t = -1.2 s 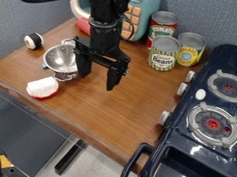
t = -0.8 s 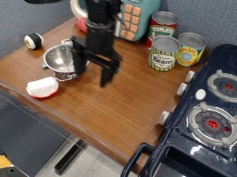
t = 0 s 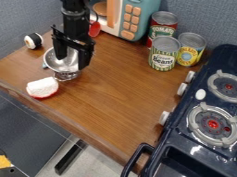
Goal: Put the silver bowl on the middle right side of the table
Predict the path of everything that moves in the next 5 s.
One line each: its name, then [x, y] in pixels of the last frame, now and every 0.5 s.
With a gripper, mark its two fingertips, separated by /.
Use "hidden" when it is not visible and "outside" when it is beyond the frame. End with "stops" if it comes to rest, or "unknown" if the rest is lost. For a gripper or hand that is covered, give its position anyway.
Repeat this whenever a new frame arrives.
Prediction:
silver colander bowl: [66, 61] [79, 61] [74, 62] [68, 63] [68, 65] [75, 64] [100, 64] [120, 68] [123, 71] [121, 72] [118, 74]
red and white toy sushi: [43, 88] [43, 88] [39, 84] [32, 81] stops
black robot gripper: [61, 59]/[82, 69] [71, 67]/[91, 78] [74, 70]/[93, 83] [75, 74]/[95, 87] [78, 76]/[88, 84] [86, 72]/[92, 78] [108, 69]/[113, 74] [123, 70]/[127, 74] [123, 71]/[126, 75] [120, 79]/[124, 83] [117, 87]/[123, 92]

